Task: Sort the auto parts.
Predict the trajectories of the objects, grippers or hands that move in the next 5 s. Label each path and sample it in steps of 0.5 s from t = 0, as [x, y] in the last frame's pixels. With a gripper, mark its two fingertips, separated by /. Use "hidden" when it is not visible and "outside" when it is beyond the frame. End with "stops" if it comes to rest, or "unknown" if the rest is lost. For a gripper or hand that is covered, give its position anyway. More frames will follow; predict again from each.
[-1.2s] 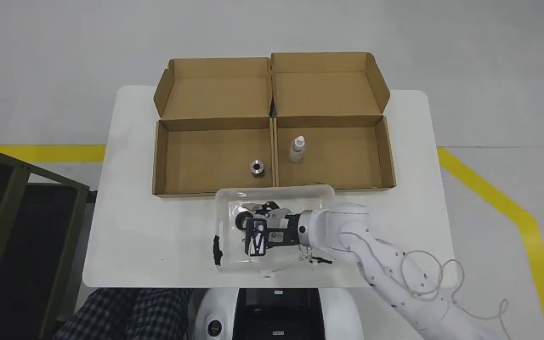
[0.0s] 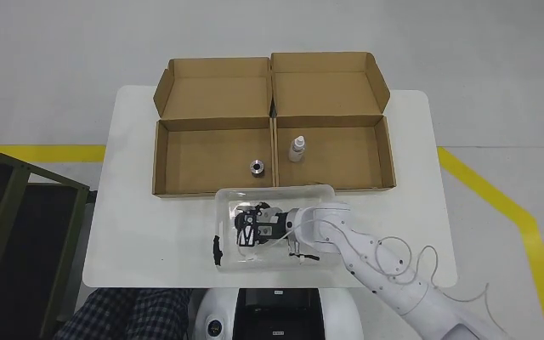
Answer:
black cylindrical metal bushing: [243, 221] [243, 219] [246, 211] [252, 193] [255, 168] [260, 155] [263, 149] [257, 152] [246, 159] [239, 157] [233, 158]
robot's right gripper: [239, 237]/[240, 210] [238, 236]/[239, 211] [241, 227]/[243, 200] [244, 210]/[248, 179] [246, 187]/[253, 151] [250, 173]/[259, 135] [252, 168]/[262, 129] [247, 172]/[256, 135] [235, 179]/[241, 145] [232, 172]/[238, 143] [225, 173]/[231, 147]

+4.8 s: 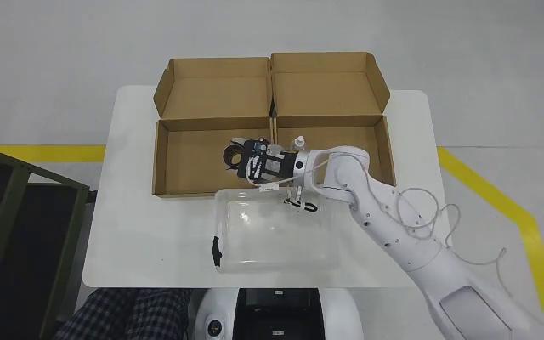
black cylindrical metal bushing: [235, 156] [230, 161] [232, 164] [233, 164] [235, 165] [237, 166] stops
robot's right gripper: [227, 172]/[233, 145] [225, 176]/[230, 151] [226, 177]/[231, 154] [227, 177]/[233, 154] [228, 176]/[233, 154] [229, 176]/[234, 154] [228, 178]/[235, 149] [225, 166]/[235, 127] [255, 165]/[279, 114] [317, 180]/[356, 132] [371, 192]/[419, 153]

